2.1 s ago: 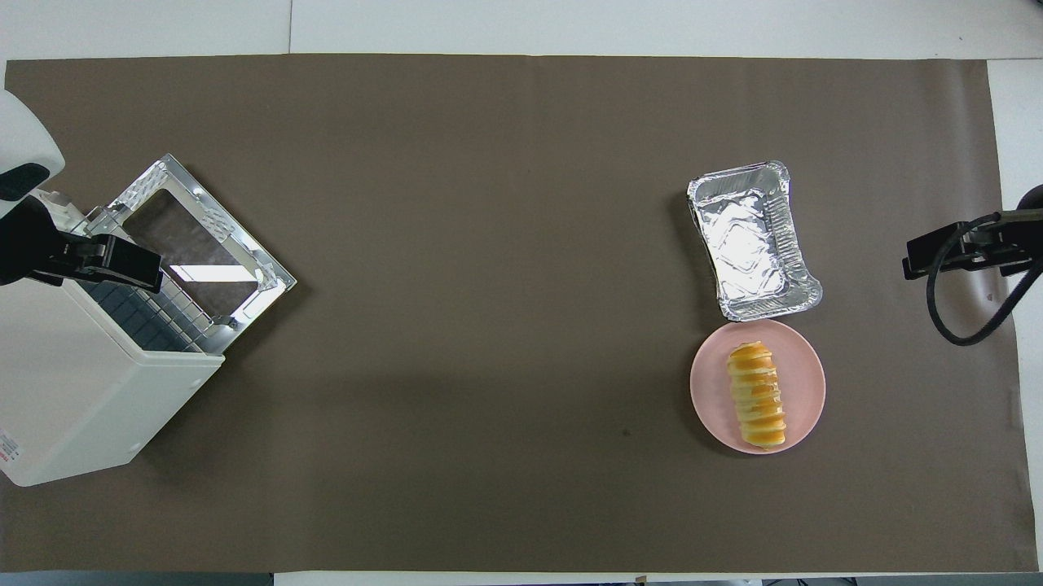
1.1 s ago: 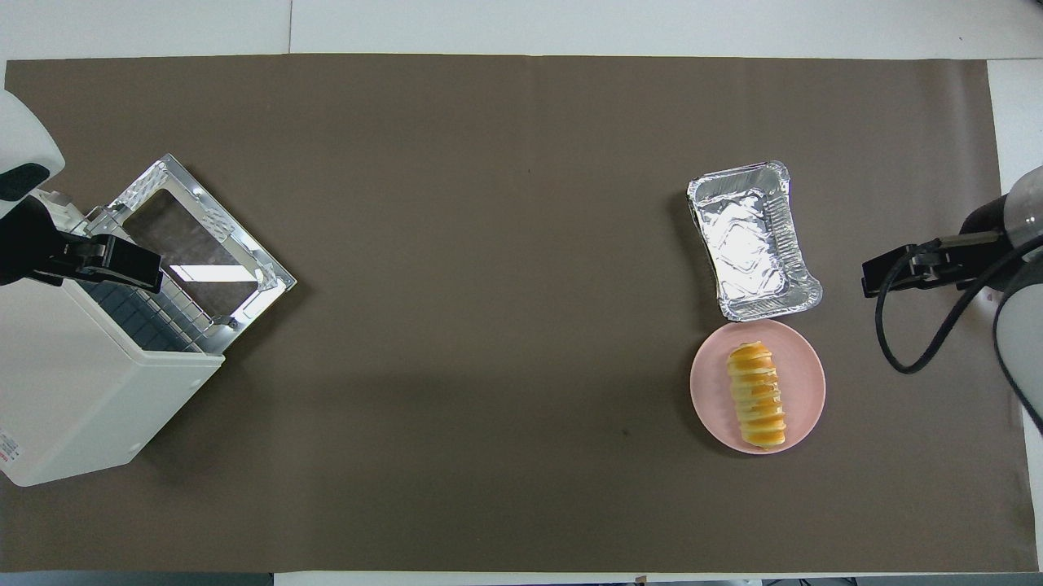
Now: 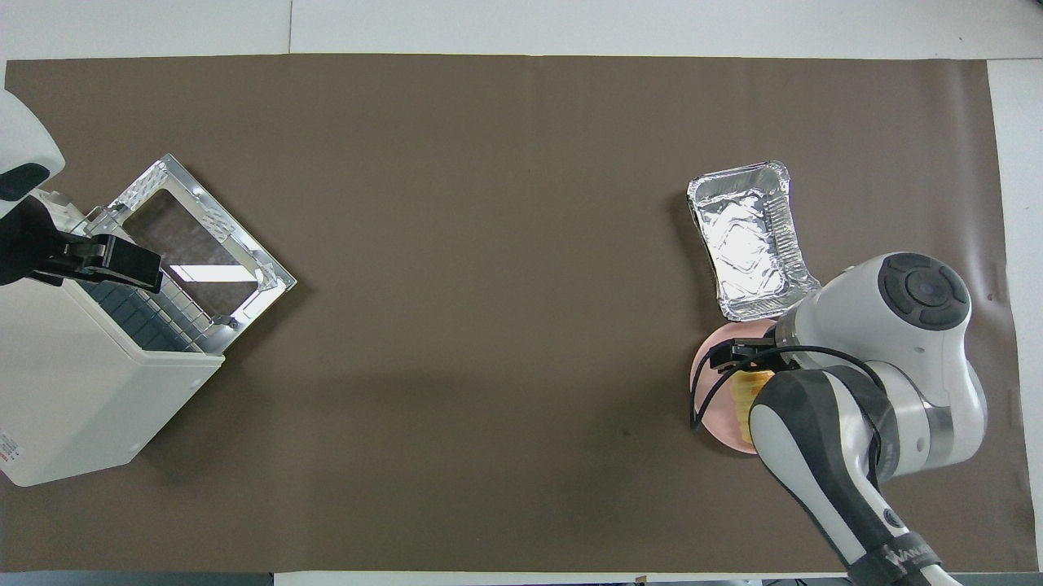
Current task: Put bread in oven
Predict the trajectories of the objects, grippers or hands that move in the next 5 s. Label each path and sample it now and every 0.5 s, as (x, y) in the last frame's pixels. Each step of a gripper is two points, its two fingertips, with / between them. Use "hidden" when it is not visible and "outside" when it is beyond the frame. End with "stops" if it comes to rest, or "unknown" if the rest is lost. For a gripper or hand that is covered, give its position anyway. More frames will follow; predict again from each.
yellow bread roll: (756, 394) (756, 394) (758, 393) (768, 385) (819, 312) (798, 234) (755, 231) (745, 237) stops
robot's right gripper: (785, 366)/(722, 363) (786, 385)/(727, 380) (774, 402)/(733, 398) (774, 396)/(758, 395) (823, 322)/(812, 323) (801, 236)/(791, 237) (751, 240)/(744, 241) (759, 241)/(729, 246) (788, 230)/(733, 237) (834, 225)/(779, 230) (829, 242)/(785, 245)

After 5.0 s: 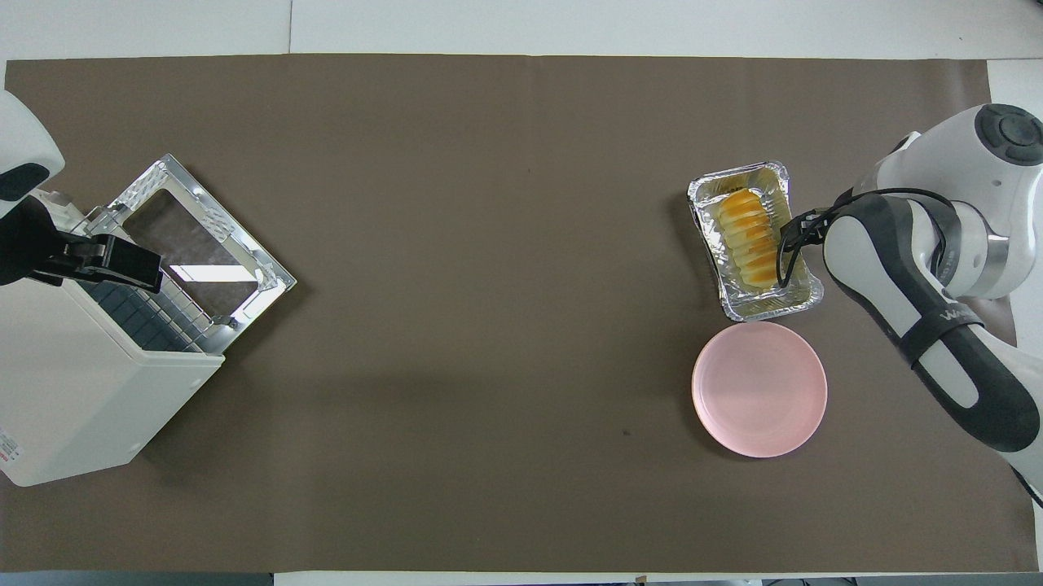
yellow bread roll: (748, 239) (738, 227) (728, 215) (698, 209) (580, 227) (507, 245) (484, 260) stops
aluminium foil tray: (753, 241) (742, 230) (731, 219) (698, 214) (575, 233) (499, 251) (478, 265) stops
robot's left gripper: (150, 281)/(58, 275) (150, 281)/(58, 275) (150, 281)/(58, 275) (150, 281)/(58, 275) (150, 281)/(58, 275) (150, 281)/(58, 275) (150, 281)/(58, 275) (150, 281)/(58, 275) (150, 281)/(58, 275) (189, 269)/(99, 261) (419, 204)/(343, 204)
robot's right gripper: (829, 242)/(784, 245) (810, 249)/(794, 250) (798, 244)/(797, 245) (712, 224)/(711, 225) (590, 254)/(589, 254) (518, 288)/(517, 288) (517, 289)/(515, 289) (564, 272)/(512, 263) (767, 240)/(696, 231) (946, 256)/(860, 256) (970, 271)/(882, 270)

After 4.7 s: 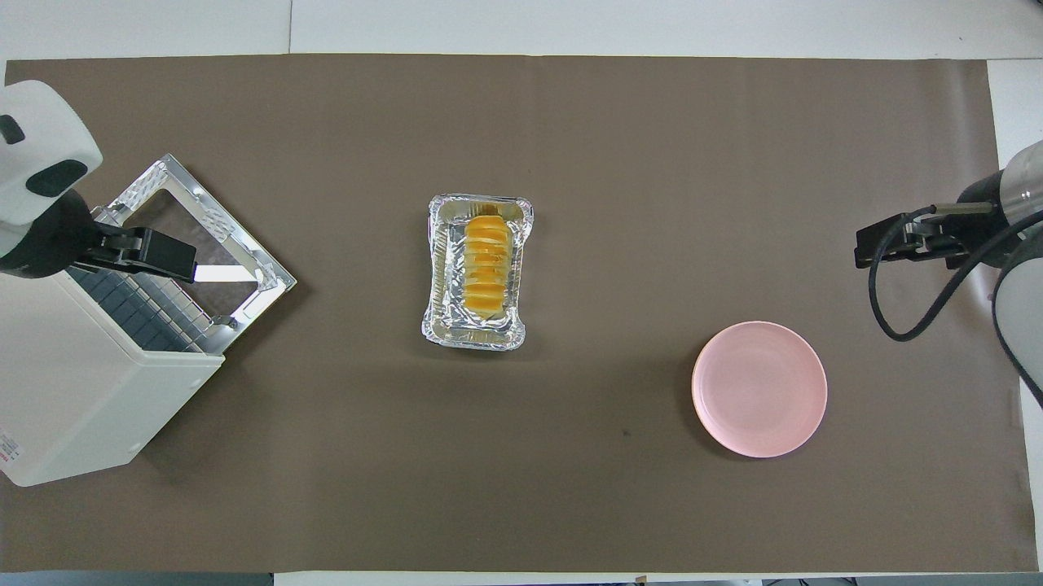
yellow bread roll: (486, 265) (486, 265) (486, 265) (486, 265) (486, 265) (486, 265) (482, 267) (451, 263) (368, 249) (210, 237) (150, 242)
aluminium foil tray: (477, 272) (477, 272) (477, 272) (477, 272) (477, 272) (477, 272) (475, 273) (446, 268) (362, 254) (205, 248) (142, 254)
robot's left gripper: (294, 238)/(209, 232) (505, 217)/(435, 218) (542, 262)/(481, 261) (543, 282)/(498, 282) (539, 297)/(509, 297) (535, 298)/(513, 298) (524, 300)/(522, 300) (498, 290)/(497, 290) (386, 234)/(385, 235) (254, 216)/(254, 217) (205, 228)/(204, 229)

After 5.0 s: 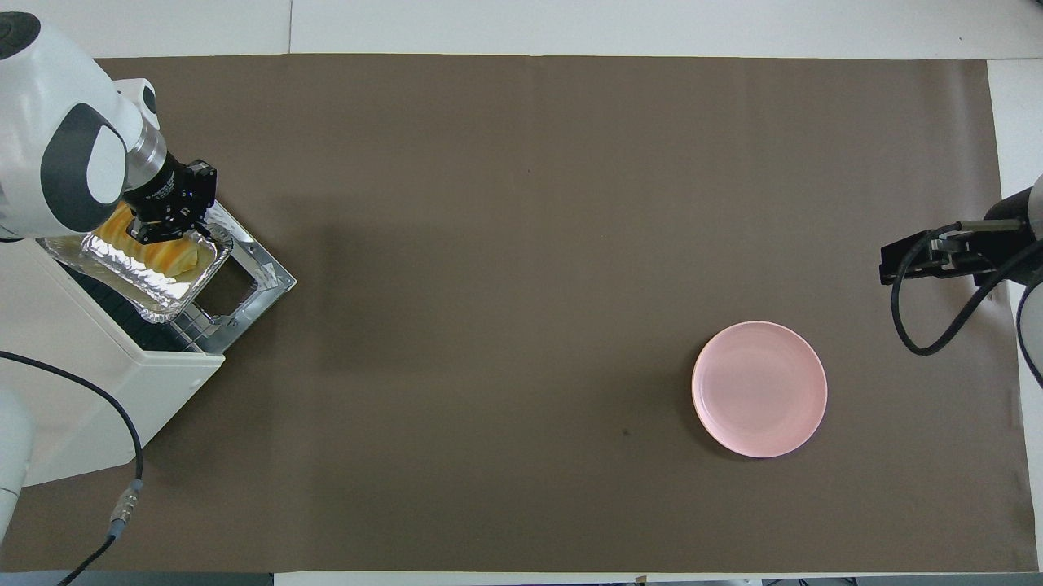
yellow bread roll: (148, 243) (135, 255) (124, 267) (117, 278) stops
aluminium foil tray: (140, 254) (128, 264) (117, 272) (110, 279) (105, 283) stops
robot's left gripper: (204, 228)/(203, 229) (193, 244)/(192, 245) (170, 263)/(169, 264) (170, 277)/(169, 278) (170, 279)/(169, 279) (168, 279)/(167, 280) (166, 273)/(150, 283) (187, 249)/(127, 286) (183, 215)/(116, 248) (159, 194)/(77, 216) (116, 249)/(22, 257)

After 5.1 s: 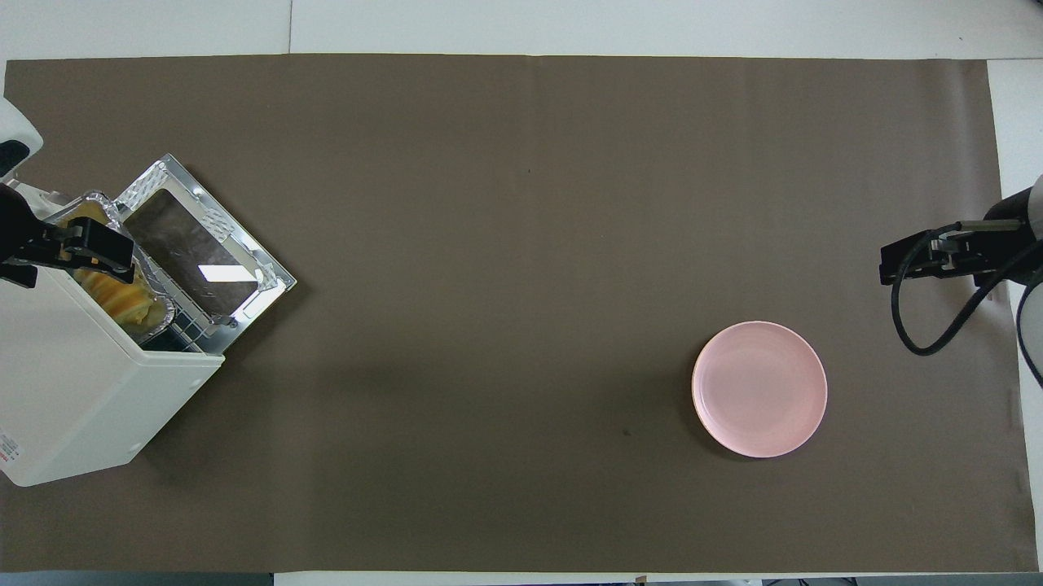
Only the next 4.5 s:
robot's left gripper: (122, 271)/(29, 276) (154, 268)/(69, 273) (153, 267)/(68, 270) (147, 267)/(61, 269) (145, 264)/(59, 266) (140, 263)/(53, 264) (140, 256)/(53, 258) stops

